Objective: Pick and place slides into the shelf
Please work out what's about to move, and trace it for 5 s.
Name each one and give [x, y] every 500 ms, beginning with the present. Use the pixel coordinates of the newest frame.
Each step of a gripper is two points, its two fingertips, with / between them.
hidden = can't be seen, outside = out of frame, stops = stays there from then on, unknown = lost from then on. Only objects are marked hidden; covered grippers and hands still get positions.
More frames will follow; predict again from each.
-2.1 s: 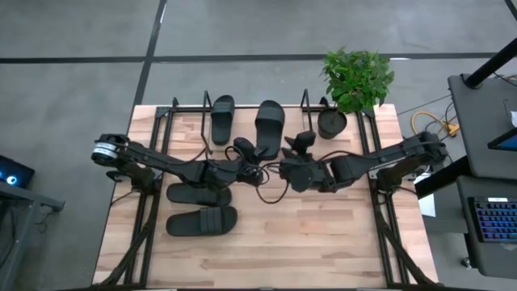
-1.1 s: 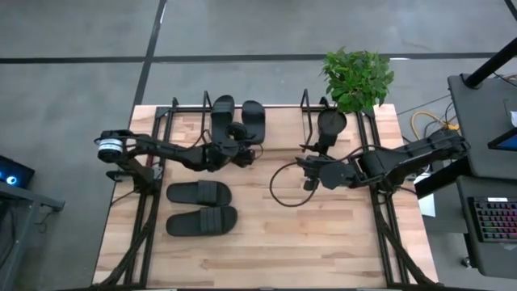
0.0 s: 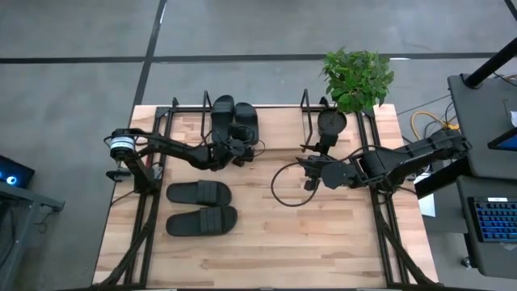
robot's left gripper: [251, 132]/[251, 138] [249, 139]/[249, 146] [247, 145]/[247, 152] [246, 125]/[248, 132] [246, 117]/[246, 125] [245, 114]/[245, 121] [244, 113]/[245, 120] [244, 113]/[244, 118] [245, 115]/[245, 115] [245, 114]/[245, 114] [245, 109]/[245, 109]

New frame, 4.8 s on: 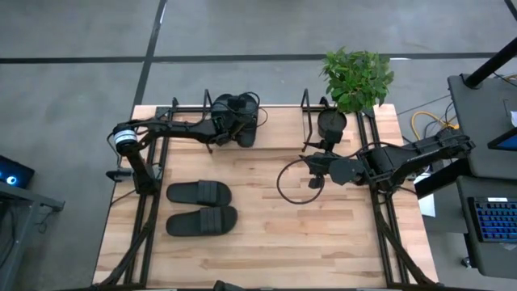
robot's left gripper: [245, 111]/[245, 111] [244, 108]/[244, 108] [243, 110]/[243, 110] [242, 108]/[242, 111] [243, 110]/[244, 118] [241, 136]/[242, 146] [210, 139]/[212, 149] [205, 146]/[207, 154] [197, 170]/[201, 172] [193, 182]/[199, 184] [197, 186]/[202, 189]
robot's right gripper: [299, 154]/[303, 144] [299, 154]/[303, 144] [299, 154]/[303, 144] [299, 156]/[303, 145] [299, 157]/[303, 146] [302, 165]/[305, 154] [303, 186]/[305, 175] [294, 188]/[295, 177] [295, 183]/[297, 172] [295, 182]/[297, 171] [296, 178]/[298, 167]

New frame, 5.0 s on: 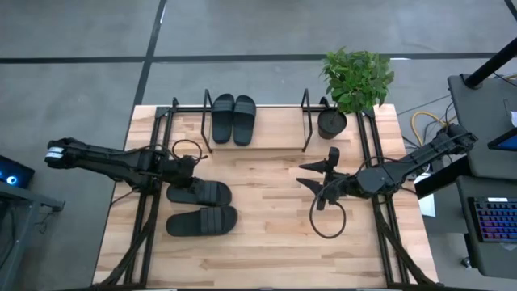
black slide sandal: [200, 193] [201, 192] [202, 191] [206, 187] [213, 181] [228, 176] [237, 177] [239, 177] [240, 176] [240, 176] [242, 171]
robot's left gripper: [197, 186]/[202, 189] [207, 191]/[211, 193] [211, 192]/[213, 193] [214, 190]/[214, 190] [218, 185]/[218, 185] [232, 181]/[232, 181] [241, 184]/[241, 184] [241, 183]/[241, 183] [241, 183]/[241, 183] [241, 183]/[241, 183] [243, 178]/[242, 183]
robot's right gripper: [296, 178]/[298, 167] [296, 177]/[299, 166] [296, 177]/[299, 166] [296, 177]/[299, 167] [297, 179]/[297, 172] [291, 191]/[289, 188] [277, 192]/[274, 192] [267, 191]/[264, 191] [266, 190]/[262, 190] [264, 189]/[264, 189] [265, 185]/[265, 185]

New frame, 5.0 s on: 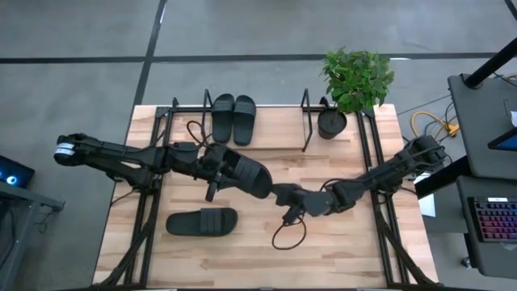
black slide sandal: [242, 171] [243, 165] [266, 143] [278, 130] [287, 123] [287, 123] [286, 124] [289, 127] [291, 130] [292, 132] [292, 134]
robot's left gripper: [243, 178]/[242, 183] [237, 168]/[235, 178] [219, 141]/[220, 152] [220, 133]/[224, 143] [221, 131]/[226, 140] [217, 129]/[222, 138] stops
robot's right gripper: [265, 185]/[265, 185] [270, 181]/[269, 181] [282, 167]/[282, 166] [290, 154]/[291, 154] [291, 146]/[292, 145] [293, 145]/[293, 144] [286, 146]/[286, 146] [290, 148]/[291, 147] [293, 151]/[293, 150] [293, 154]/[294, 153] [292, 160]/[293, 156]

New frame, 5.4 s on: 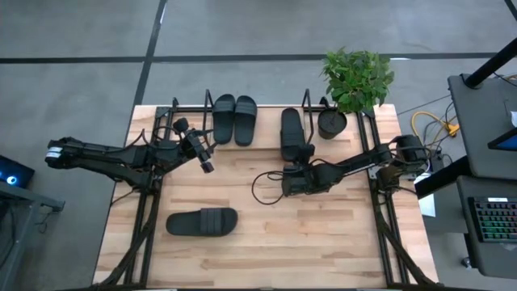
robot's right gripper: [293, 162]/[294, 155] [294, 164]/[295, 154] [291, 163]/[293, 153] [290, 161]/[291, 151] [286, 158]/[287, 148] [281, 155]/[283, 145] stops

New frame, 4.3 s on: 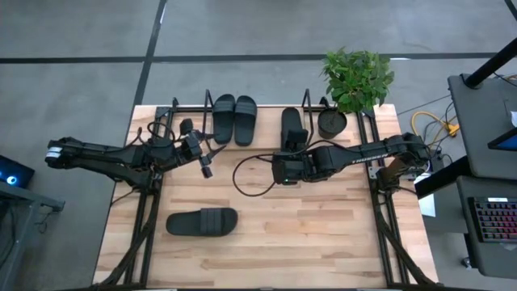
robot's left gripper: [220, 134]/[224, 143] [221, 134]/[225, 144] [221, 134]/[225, 144] [222, 135]/[226, 145] [222, 135]/[226, 145] [223, 137]/[227, 147] [224, 138]/[227, 148] [225, 140]/[228, 150] [224, 161]/[226, 168] [200, 194]/[205, 197] [193, 211]/[199, 214]
robot's right gripper: [281, 154]/[283, 144] [281, 154]/[283, 144] [281, 154]/[283, 144] [281, 154]/[283, 144] [281, 154]/[283, 144] [281, 154]/[283, 143] [282, 152]/[285, 141] [286, 149]/[289, 138] [302, 151]/[304, 139] [307, 150]/[309, 138] [307, 150]/[309, 138]

